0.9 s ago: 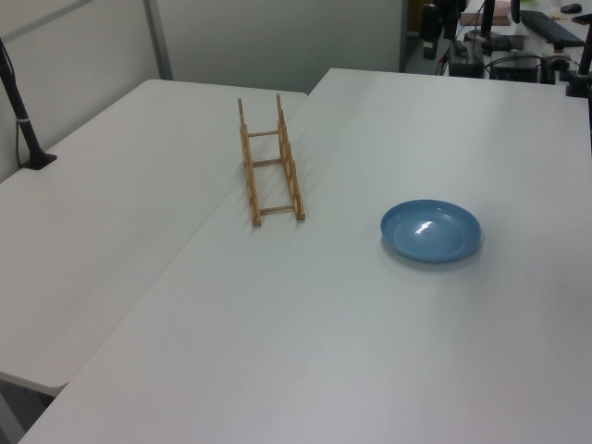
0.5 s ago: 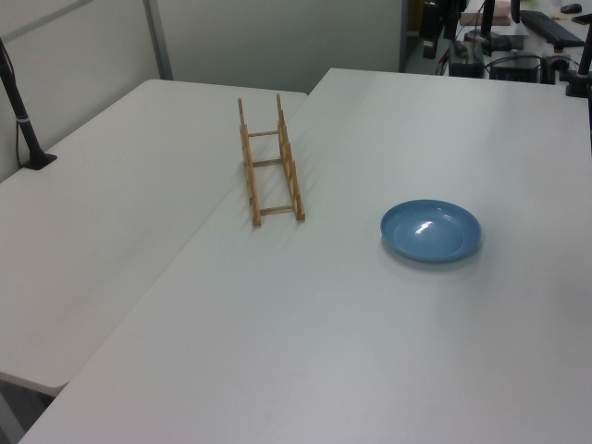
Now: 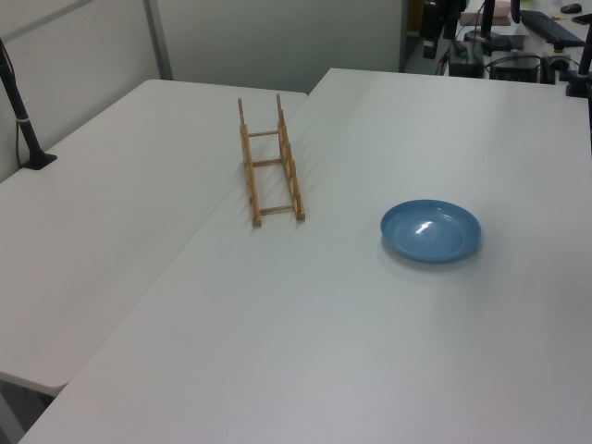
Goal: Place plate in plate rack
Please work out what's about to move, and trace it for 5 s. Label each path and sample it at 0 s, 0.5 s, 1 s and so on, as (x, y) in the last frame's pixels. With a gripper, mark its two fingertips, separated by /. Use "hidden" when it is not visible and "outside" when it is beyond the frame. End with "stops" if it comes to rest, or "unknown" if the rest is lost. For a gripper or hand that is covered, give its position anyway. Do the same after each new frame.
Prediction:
blue plate: (431, 231) (431, 231) (431, 231) (431, 231) (431, 231) (420, 235) (418, 236) (412, 227) (394, 190) (361, 116) (324, 94)
gripper: (448, 41)/(430, 59) (453, 59)/(451, 79) (455, 122)/(457, 140) (449, 170)/(446, 187) (441, 192)/(433, 208) (433, 210)/(431, 212) (431, 211)/(431, 212) (426, 201)/(425, 202) (415, 172)/(415, 173) (383, 92)/(382, 93) (360, 67)/(359, 68)

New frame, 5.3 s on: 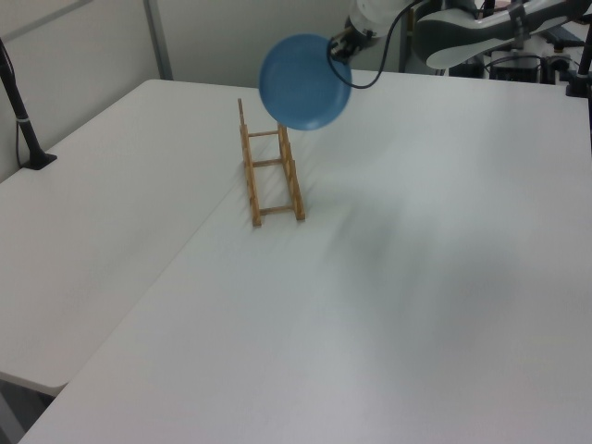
blue plate: (305, 82) (270, 78) (260, 120) (265, 134) (274, 148) (269, 151) stops
gripper: (345, 60)/(344, 61) (314, 63)/(312, 64) (302, 100)/(300, 101) (305, 114)/(304, 115) (315, 118)/(306, 124) (326, 103)/(297, 118) (352, 60)/(313, 68) (407, 55)/(365, 64) (443, 55)/(404, 64) (446, 47)/(423, 60) (449, 48)/(430, 63)

